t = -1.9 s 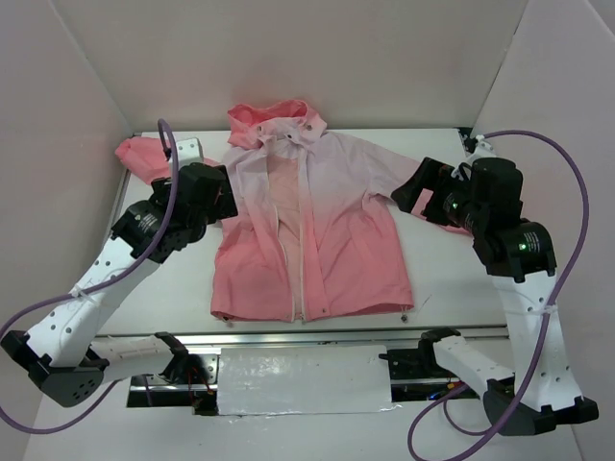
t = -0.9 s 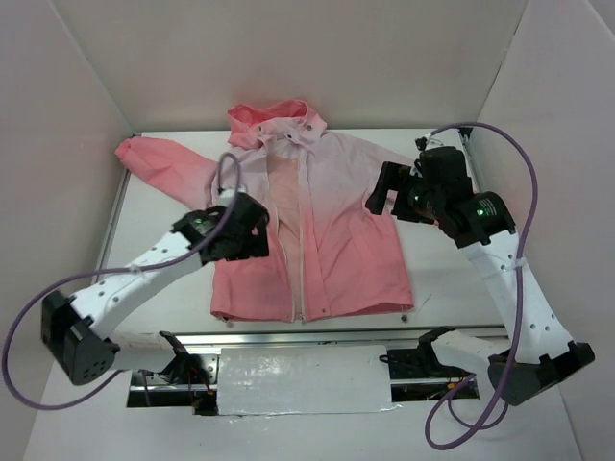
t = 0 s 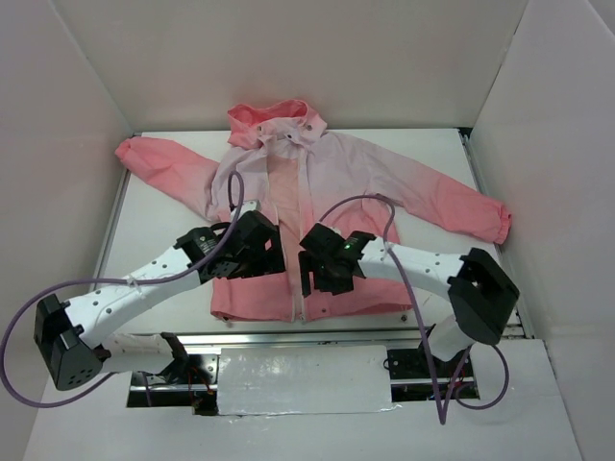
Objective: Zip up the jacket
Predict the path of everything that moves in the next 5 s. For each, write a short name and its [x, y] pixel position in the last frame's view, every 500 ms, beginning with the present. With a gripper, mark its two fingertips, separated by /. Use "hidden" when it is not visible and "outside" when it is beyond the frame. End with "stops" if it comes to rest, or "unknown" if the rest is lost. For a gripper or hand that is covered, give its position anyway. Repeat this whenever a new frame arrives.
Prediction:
robot's left gripper: [250, 269]/[282, 265] [245, 271]/[277, 266] [245, 270]/[277, 265] [274, 272]/[297, 269] [307, 272]/[314, 271] [315, 272]/[315, 272] [324, 251]/[324, 251] [321, 254]/[321, 254] stops
robot's right gripper: [306, 294]/[332, 293] [307, 303]/[327, 303] [317, 304]/[317, 304] [312, 282]/[312, 282] [321, 280]/[321, 280] [319, 272]/[339, 278] [310, 266]/[329, 267] [323, 271]/[331, 272] [319, 274]/[325, 275] stops

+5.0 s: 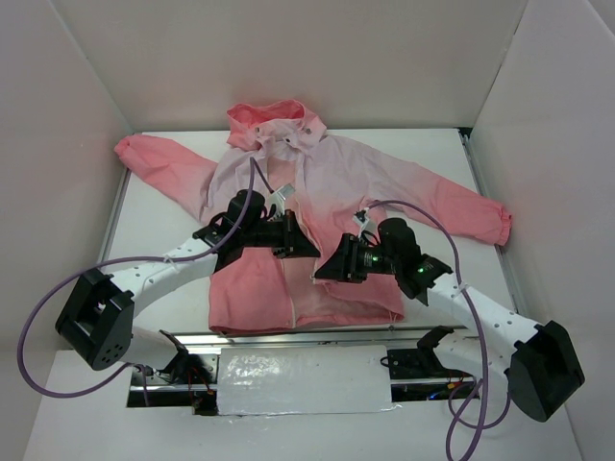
robot's left gripper: [319, 252]/[319, 252] [316, 251]/[316, 251] [315, 257]/[318, 255] [316, 259]/[321, 257] [320, 257]/[320, 257] [319, 253]/[319, 253] [319, 253]/[319, 253] [319, 252]/[319, 252] [311, 255]/[319, 252] [279, 261]/[291, 260] [270, 302]/[284, 303]
robot's right gripper: [315, 274]/[323, 277] [316, 277]/[316, 277] [317, 274]/[317, 274] [318, 269]/[318, 269] [319, 268]/[320, 269] [320, 266]/[323, 266] [317, 265]/[321, 266] [315, 266]/[317, 267] [317, 270]/[319, 270] [329, 276]/[332, 276] [336, 270]/[339, 271]

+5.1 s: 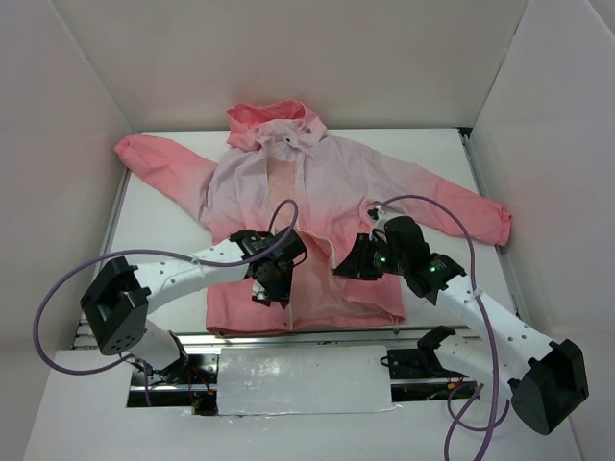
robot's left gripper: [270, 304]/[284, 305] [277, 313]/[291, 314] [273, 323]/[287, 323] [280, 323]/[280, 323] [296, 265]/[296, 265] [286, 223]/[286, 223] [291, 227]/[291, 227] stops
robot's right gripper: [336, 271]/[339, 271] [336, 272]/[339, 273] [334, 275]/[337, 275] [333, 269]/[335, 269] [335, 266]/[338, 267] [317, 253]/[319, 253] [310, 245]/[310, 246] stops

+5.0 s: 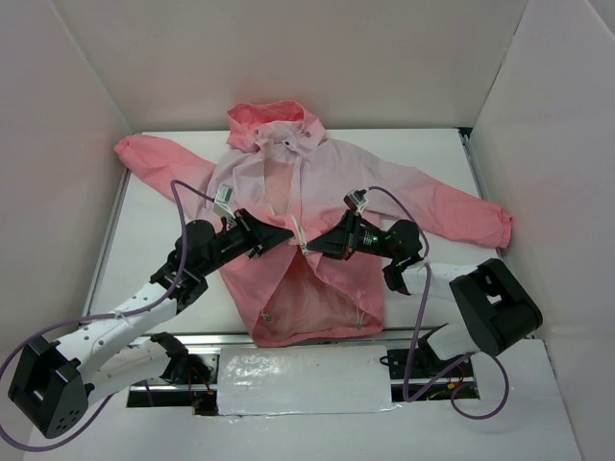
robot's left gripper: [292, 231]/[292, 231] [289, 229]/[289, 229] [289, 228]/[289, 228] [268, 225]/[268, 225] [254, 220]/[254, 220] [254, 219]/[254, 219] [231, 249]/[248, 242] [226, 252]/[248, 243] [229, 246]/[252, 238] [271, 232]/[287, 228] [308, 234]/[315, 233]
robot's right gripper: [307, 244]/[306, 245] [308, 244]/[307, 245] [307, 244]/[306, 246] [307, 262]/[315, 264] [339, 306]/[362, 311] [350, 220]/[372, 227] [302, 300]/[326, 295] [301, 315]/[323, 312] [310, 314]/[310, 314] [317, 268]/[317, 268] [327, 256]/[327, 256]

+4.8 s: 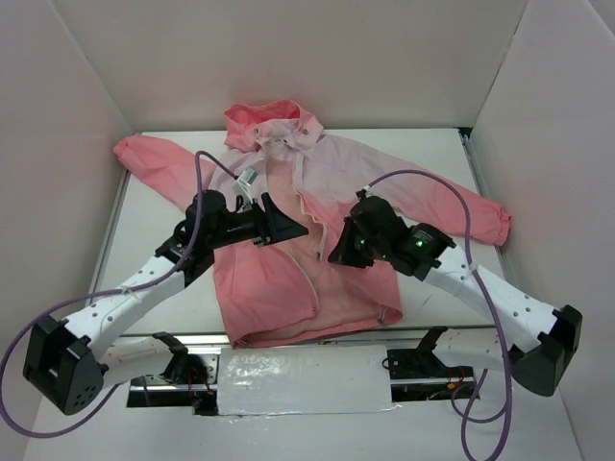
robot's left gripper: [297, 231]/[307, 228] [317, 236]/[323, 236] [323, 239]/[323, 239] [325, 224]/[325, 224] [326, 226]/[326, 226] [326, 232]/[326, 232] [325, 231]/[325, 231] [325, 234]/[325, 234] [325, 233]/[325, 233] [292, 214]/[313, 209] [277, 279]/[302, 281]
robot's right gripper: [331, 259]/[331, 259] [325, 255]/[325, 255] [326, 252]/[326, 252] [330, 228]/[345, 228] [325, 234]/[337, 232] [326, 251]/[338, 249] [324, 245]/[335, 245] [319, 245]/[324, 244] [321, 245]/[321, 245] [327, 247]/[327, 247] [352, 236]/[352, 236]

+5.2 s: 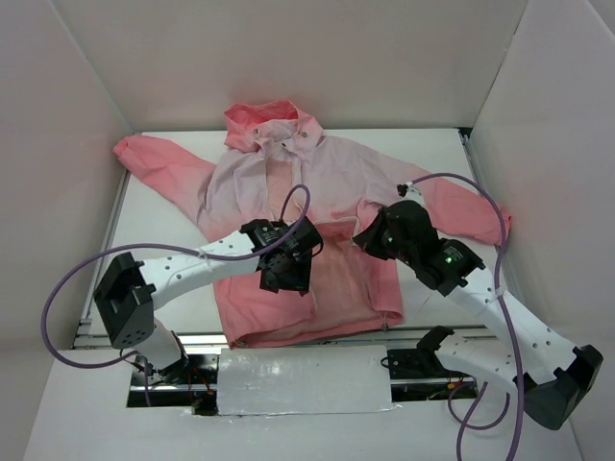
robot's left gripper: [278, 290]/[302, 292] [293, 298]/[314, 297] [296, 305]/[316, 303] [301, 309]/[303, 309] [305, 274]/[305, 274] [291, 249]/[291, 249] [306, 247]/[306, 247] [302, 246]/[302, 246] [301, 247]/[301, 247] [298, 243]/[298, 243] [296, 241]/[296, 241]
robot's right gripper: [358, 238]/[358, 238] [358, 241]/[358, 241] [356, 244]/[356, 244] [355, 245]/[355, 245] [345, 249]/[345, 249] [322, 256]/[322, 256] [314, 256]/[314, 256] [316, 258]/[316, 258] [315, 255]/[315, 255] stops

